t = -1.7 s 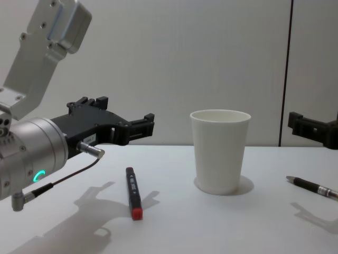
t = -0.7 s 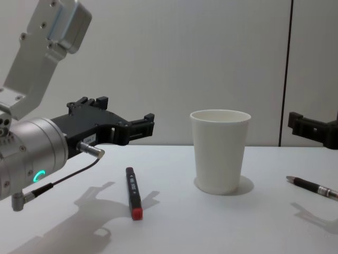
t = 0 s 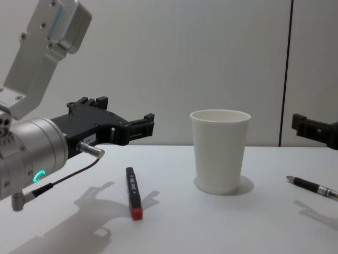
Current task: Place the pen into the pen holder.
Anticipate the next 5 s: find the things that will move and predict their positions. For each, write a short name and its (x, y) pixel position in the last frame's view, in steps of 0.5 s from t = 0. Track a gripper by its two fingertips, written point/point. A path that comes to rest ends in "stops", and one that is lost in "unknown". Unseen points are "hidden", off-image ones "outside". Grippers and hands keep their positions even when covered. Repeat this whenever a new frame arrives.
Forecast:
black and silver ballpoint pen: (324, 192) (324, 192) (324, 192) (324, 192) (324, 192) (324, 192) (324, 192) (324, 192) (324, 192) (326, 189) (329, 185)
right gripper: (296, 122)/(337, 119) (300, 135)/(337, 131) (305, 148)/(337, 144) (307, 166)/(337, 159) (308, 181)/(337, 172) (310, 189)/(337, 179) (312, 193)/(337, 182) (314, 195)/(337, 183) (322, 193)/(337, 186) (324, 189)/(337, 184) (326, 185)/(335, 182)

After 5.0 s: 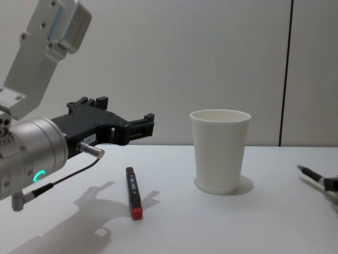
black and silver ballpoint pen: (329, 185) (327, 141) (325, 96) (304, 59) (273, 49) (248, 53) (227, 57) (216, 70) (209, 83) (209, 102) (210, 122)
right gripper: (326, 185)/(335, 182) (325, 140)/(333, 139) (321, 94)/(329, 93) (299, 55)/(307, 54) (268, 45)/(276, 44) (243, 50)/(252, 48) (222, 56)/(232, 53) (212, 67)/(222, 65) (206, 72)/(218, 71) (205, 67)/(225, 69) (206, 61)/(235, 64)

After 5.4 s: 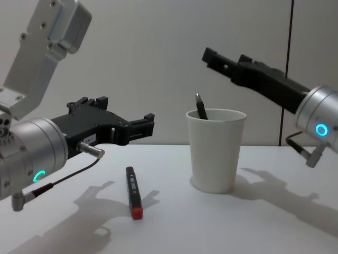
left gripper: (104, 103)/(150, 120) (104, 103)/(150, 120) (104, 103)/(150, 120) (104, 103)/(150, 120) (104, 103)/(150, 120) (104, 103)/(150, 120) (103, 105)/(150, 122) (103, 116)/(150, 131) (106, 135)/(151, 148) (108, 153)/(152, 165) (111, 167)/(154, 177)
right gripper: (206, 55)/(243, 61) (228, 48)/(264, 57) (249, 42)/(284, 53) (266, 77)/(308, 82) (281, 105)/(327, 104) (292, 120)/(337, 116) stops

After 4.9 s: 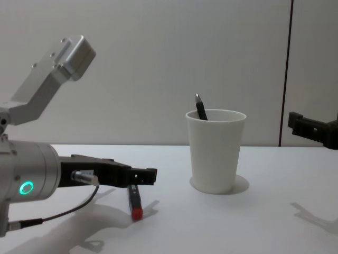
black marker with red ends: (134, 193) (134, 193) (134, 193) (134, 193) (133, 193) (131, 192) (130, 192) (128, 185) (124, 159) (131, 124) (139, 89)
left gripper: (110, 165)/(154, 176) (114, 173)/(156, 183) (115, 178)/(157, 189) (117, 181)/(156, 191) (123, 183)/(151, 191) (128, 184)/(147, 190) (132, 185)/(142, 190) (130, 179)/(139, 184) (123, 153)/(134, 157) (129, 117)/(140, 122) (134, 81)/(147, 86)

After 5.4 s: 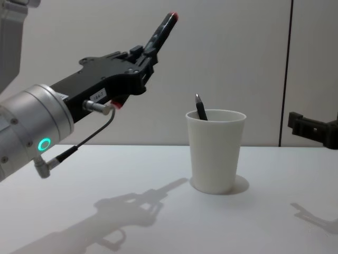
black marker with red ends: (145, 61) (178, 59) (210, 57) (238, 56) (247, 58) (249, 59) (252, 61) (259, 69) (257, 73) (255, 77) (254, 81)
left gripper: (139, 52)/(152, 57) (171, 50)/(184, 56) (203, 48)/(217, 54) (231, 47)/(244, 54) (240, 50)/(253, 57) (242, 51)/(255, 58) (245, 54)/(259, 59) (252, 62)/(265, 67) (251, 67)/(264, 72) (249, 70)/(261, 76) (249, 74)/(261, 79)
right gripper: (292, 120)/(337, 116) (292, 120)/(337, 116) (292, 120)/(337, 116) (292, 119)/(337, 116) (290, 117)/(337, 112) (296, 101)/(337, 104) (311, 63)/(337, 87) (319, 37)/(337, 73) (319, 30)/(337, 68) (314, 30)/(335, 67) (304, 35)/(328, 71)

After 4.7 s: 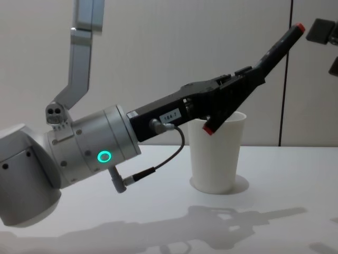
black marker with red ends: (254, 79) (255, 82) (255, 83) (255, 83) (255, 83) (255, 83) (255, 83) (255, 83) (254, 83) (258, 90) (264, 101)
left gripper: (248, 72)/(260, 77) (249, 75)/(261, 80) (249, 75)/(261, 81) (249, 75)/(261, 81) (249, 75)/(261, 81) (249, 75)/(261, 81) (249, 75)/(261, 81) (249, 75)/(262, 81) (250, 76)/(262, 82) (248, 76)/(266, 80) (246, 75)/(271, 78)
right gripper: (312, 30)/(333, 67) (298, 38)/(325, 74) (283, 44)/(312, 81) (268, 46)/(298, 84) (258, 42)/(289, 82) (253, 37)/(286, 79) (253, 36)/(284, 77) (256, 40)/(282, 73) (261, 46)/(278, 68) (264, 51)/(276, 66) (265, 52)/(276, 66)

